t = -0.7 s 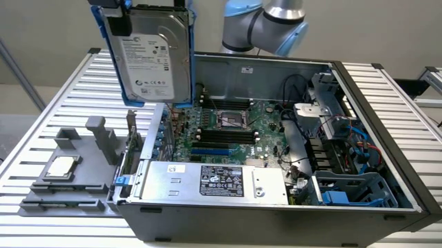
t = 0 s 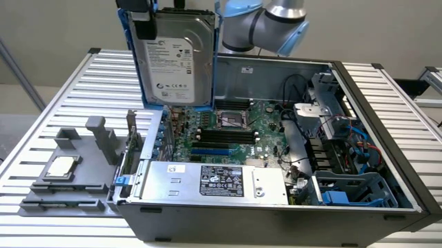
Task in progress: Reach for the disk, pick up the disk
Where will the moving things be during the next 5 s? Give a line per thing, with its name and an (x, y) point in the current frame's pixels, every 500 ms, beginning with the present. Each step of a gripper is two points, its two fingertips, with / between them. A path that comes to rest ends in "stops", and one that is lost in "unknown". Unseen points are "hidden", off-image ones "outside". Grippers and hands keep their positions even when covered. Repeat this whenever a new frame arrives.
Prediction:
hard disk in blue caddy: (174, 60) (192, 64) (209, 68) (226, 73) (243, 77) (261, 82) (279, 87) (299, 91) (319, 95) (338, 100) (357, 104)
gripper: (153, 27)/(150, 37) (170, 31)/(168, 40) (188, 35)/(187, 44) (205, 39)/(205, 49) (222, 44)/(223, 55) (239, 49)/(241, 60) (258, 53)/(262, 65) (279, 58)/(284, 70) (300, 62)/(306, 74) (321, 66)/(329, 79) (343, 69)/(352, 83)

